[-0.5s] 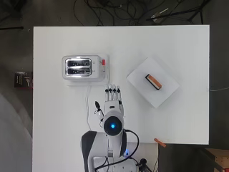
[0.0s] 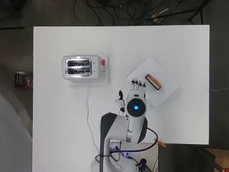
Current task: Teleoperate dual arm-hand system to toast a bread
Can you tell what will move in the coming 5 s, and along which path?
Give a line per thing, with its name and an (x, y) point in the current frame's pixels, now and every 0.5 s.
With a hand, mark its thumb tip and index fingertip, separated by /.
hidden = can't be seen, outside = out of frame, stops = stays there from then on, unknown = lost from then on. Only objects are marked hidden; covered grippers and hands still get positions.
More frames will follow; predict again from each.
slice of bread with brown crust: (154, 81) (154, 81) (154, 81) (150, 79) (130, 69) (85, 65) (71, 66) (72, 66) (72, 66) (74, 66) (75, 64)
white five-fingered robot hand: (120, 91)/(132, 81) (131, 90)/(141, 80) (143, 89)/(150, 80) (148, 86)/(154, 77) (132, 75)/(135, 66) (89, 69)/(89, 61) (75, 70)/(73, 62) (78, 71)/(75, 62) (78, 71)/(75, 61) (80, 70)/(76, 61) (73, 75)/(70, 57)

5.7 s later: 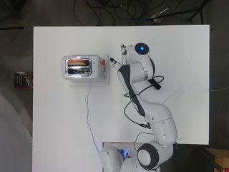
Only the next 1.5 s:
white five-fingered robot hand: (111, 59)/(122, 45) (105, 61)/(113, 49) (103, 62)/(111, 50) (103, 62)/(112, 52)

